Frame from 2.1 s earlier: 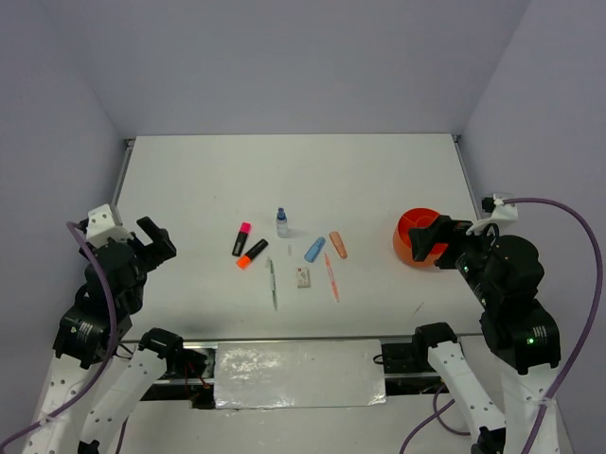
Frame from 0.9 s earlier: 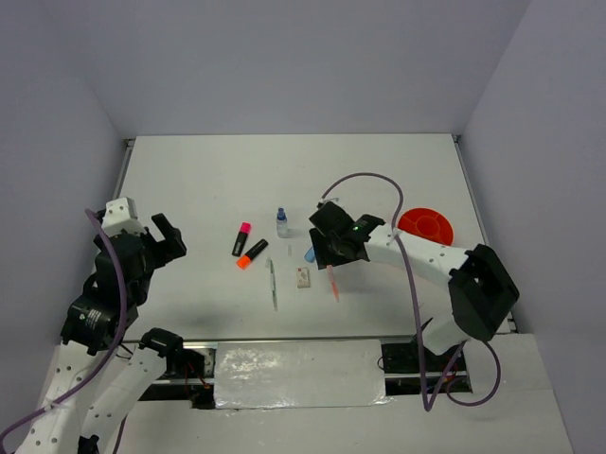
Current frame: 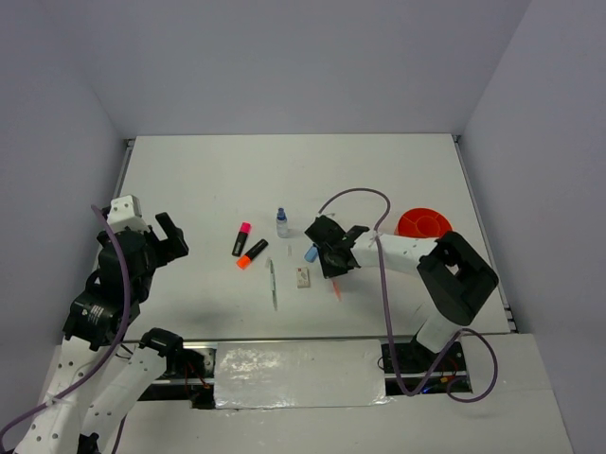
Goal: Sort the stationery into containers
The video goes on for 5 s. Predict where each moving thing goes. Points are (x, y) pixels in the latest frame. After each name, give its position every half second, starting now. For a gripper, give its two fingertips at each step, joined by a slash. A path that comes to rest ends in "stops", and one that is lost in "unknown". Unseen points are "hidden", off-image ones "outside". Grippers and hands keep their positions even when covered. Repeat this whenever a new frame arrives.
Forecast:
thin orange pen: (333, 276) (354, 271) (374, 265) (376, 270) (373, 274) (369, 273) (364, 272) (335, 275) (316, 267) (318, 265) (327, 261)
small clear pen cap: (290, 251) hidden hidden hidden hidden hidden hidden hidden (312, 231) (311, 229) hidden
robot's left gripper: (144, 240)/(181, 228) (207, 239)/(241, 235) (283, 248)/(310, 249) (280, 249)/(303, 248) (282, 250)/(299, 249) (292, 248)/(292, 248) (292, 246)/(293, 246) (299, 209)/(299, 209) (311, 225)/(311, 225) (302, 220)/(302, 220) (245, 218)/(268, 216)
robot's right gripper: (332, 274)/(332, 274) (346, 249)/(346, 249) (374, 261)/(374, 261) (375, 268)/(375, 268) (371, 270)/(371, 270) (371, 270)/(371, 270) (365, 269)/(365, 269) (325, 278)/(325, 278) (315, 265)/(315, 265) (316, 264)/(316, 264) (327, 258)/(327, 258)

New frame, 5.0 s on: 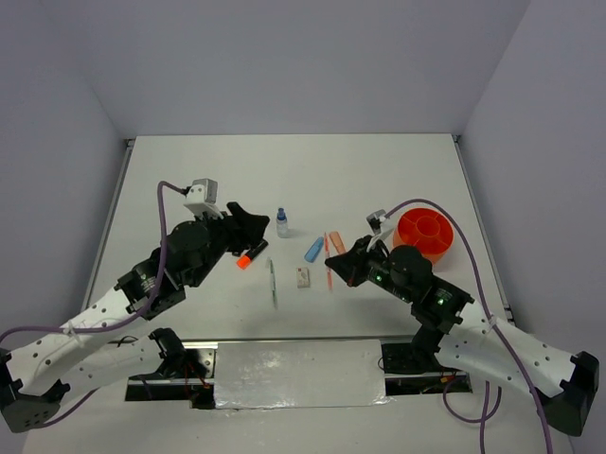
thin orange pen: (328, 261) (333, 252) (332, 267) (330, 272) (332, 277) (330, 281) stops
robot's left gripper: (245, 218)/(268, 216) (187, 227)/(225, 221) (158, 245)/(198, 240) (156, 244)/(195, 238) (153, 244)/(193, 238) (155, 244)/(194, 238) (156, 244)/(195, 238) (157, 244)/(196, 239) (165, 243)/(203, 242) (171, 241)/(209, 241) (175, 241)/(213, 241)
robot's right gripper: (327, 258)/(327, 258) (334, 252)/(334, 252) (333, 266)/(333, 266) (328, 264)/(328, 264) (330, 268)/(330, 268) (331, 278)/(331, 278) (322, 277)/(337, 276) (352, 196)/(376, 199) (418, 162)/(443, 175) (447, 175)/(469, 191) (445, 194)/(468, 208)

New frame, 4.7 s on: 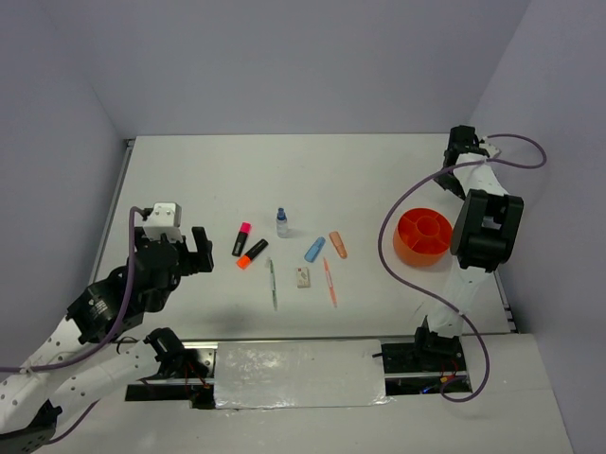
small clear pen cap: hidden hidden hidden hidden hidden hidden hidden hidden hidden (427, 170) (411, 187)
robot's left gripper: (173, 241)/(212, 241) (174, 241)/(213, 241) (174, 242)/(212, 242) (175, 242)/(213, 243) (173, 242)/(212, 243) (174, 242)/(212, 243) (175, 242)/(213, 243) (173, 242)/(211, 244) (173, 242)/(211, 244) (175, 242)/(213, 244) (261, 260)/(295, 265)
robot's right gripper: (448, 188)/(470, 203) (444, 199)/(466, 212) (448, 204)/(471, 216) (448, 203)/(469, 216) (449, 205)/(465, 215) (450, 208)/(464, 216) (453, 214)/(461, 219) (458, 217)/(460, 218) (457, 209)/(459, 210) (441, 153)/(442, 154) (413, 173)/(414, 173)

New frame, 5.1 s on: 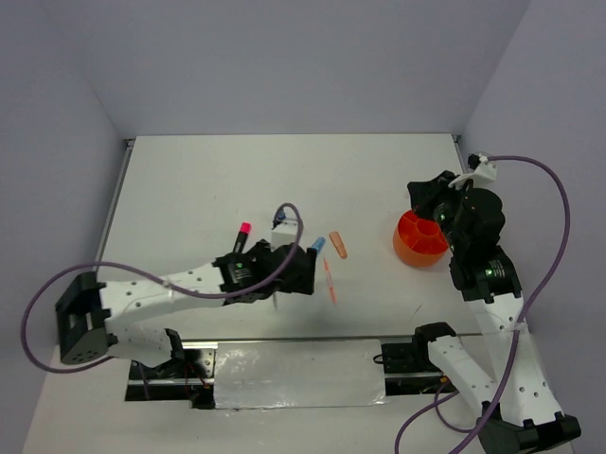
thin orange pen: (329, 282) (329, 282) (329, 282) (326, 281) (327, 281) (325, 262) (303, 264) (292, 263) stops
small clear pen cap: (407, 195) (418, 210) (421, 215) (420, 216) (415, 214) (383, 205) (330, 207) (305, 211) (303, 217) (301, 219) (301, 224)
robot's left gripper: (279, 271)/(312, 276) (318, 282)/(349, 279) (315, 284)/(340, 281) (318, 283)/(333, 281) (323, 285)/(326, 285) (322, 259)/(325, 260) (296, 271)/(298, 273) (291, 263)/(293, 265) stops
robot's right gripper: (411, 182)/(413, 182) (424, 199)/(426, 199) (425, 202)/(427, 203) (423, 203)/(425, 204) (421, 204)/(423, 204) (385, 191)/(386, 191) (312, 195)/(313, 194) (309, 199)/(309, 198) (309, 204)/(309, 203) (303, 208)/(303, 207) (304, 212)/(305, 211)

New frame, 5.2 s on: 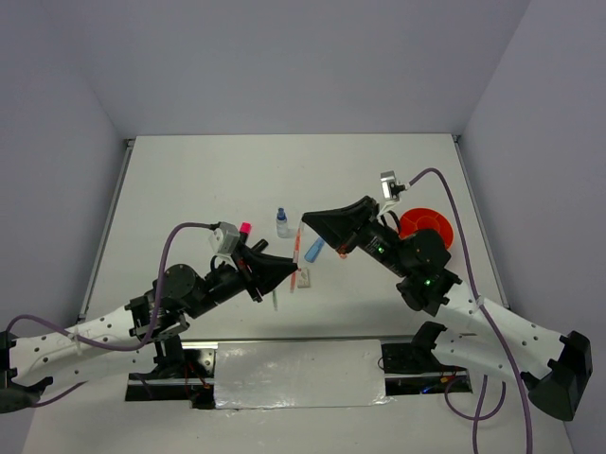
robot's left gripper: (295, 262)/(296, 264) (298, 265)/(299, 267) (298, 265)/(299, 266) (296, 262)/(297, 264) (295, 261)/(297, 263) (294, 260)/(295, 262) (295, 259)/(296, 261) (296, 258)/(297, 260) (296, 253)/(303, 262) (305, 257)/(308, 261) (307, 263)/(309, 267)
robot's right gripper: (304, 214)/(304, 213) (306, 208)/(306, 207) (306, 208)/(307, 207) (305, 211)/(305, 211) (302, 213)/(302, 213) (298, 222)/(298, 222) (294, 233)/(298, 226) (289, 245)/(292, 236) (290, 240)/(290, 239) (288, 246)/(291, 238) (287, 240)/(292, 229)

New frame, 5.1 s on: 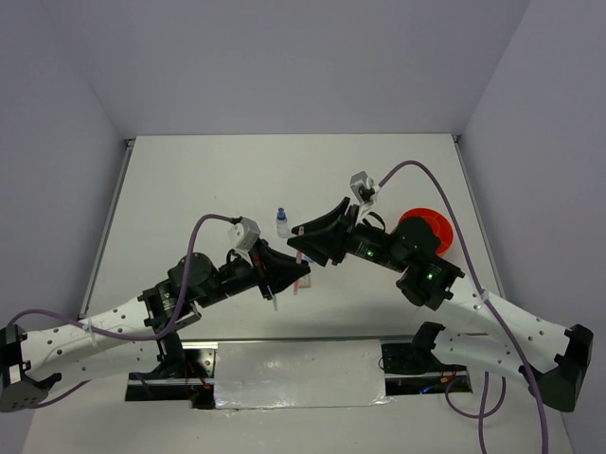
thin orange pen: (298, 262) (296, 261) (291, 260) (283, 258) (278, 253) (275, 247) (276, 244) (283, 240) (331, 229) (430, 205) hidden
small clear pen cap: (301, 233) hidden hidden hidden hidden (283, 220) (281, 217) (286, 213) (337, 207) (446, 187) hidden
robot's left gripper: (307, 263)/(310, 267) (306, 263)/(308, 267) (299, 259)/(302, 263) (291, 260)/(293, 264) (282, 255)/(285, 258) (283, 245)/(285, 249) (284, 246)/(286, 250) (285, 245)/(286, 249) (260, 227)/(282, 244) (212, 245)/(243, 258) (214, 246)/(244, 260)
robot's right gripper: (287, 239)/(292, 228) (287, 232)/(288, 230) (286, 235)/(287, 232) (283, 236)/(285, 234) (275, 232)/(276, 230) (272, 240)/(276, 235) (272, 242)/(275, 237) (264, 235)/(268, 229) (319, 221)/(321, 219) (440, 193)/(442, 194) (456, 201)/(458, 203)

